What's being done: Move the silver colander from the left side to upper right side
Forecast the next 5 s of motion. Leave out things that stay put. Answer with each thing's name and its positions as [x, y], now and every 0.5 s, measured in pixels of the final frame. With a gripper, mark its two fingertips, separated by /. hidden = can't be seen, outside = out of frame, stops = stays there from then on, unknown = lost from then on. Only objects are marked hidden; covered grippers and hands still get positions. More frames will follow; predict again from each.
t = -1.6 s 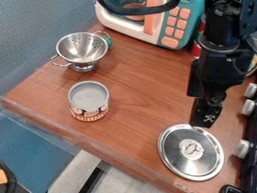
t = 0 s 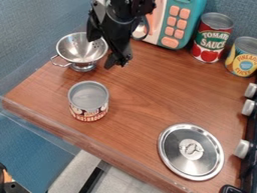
silver colander: [82, 51] [82, 51] [82, 51] [82, 50] [81, 45] [87, 42] [121, 29] [191, 54] [219, 79] [215, 80] [211, 80]
black robot gripper: [89, 41]/[106, 68] [96, 41]/[112, 67] [94, 46]/[109, 66] [92, 49]/[104, 65] [94, 49]/[98, 57] [101, 46]/[104, 55] [136, 33]/[138, 43] [202, 61]/[203, 72] [228, 86]/[228, 98] [221, 83]/[224, 99] [214, 80]/[220, 100]

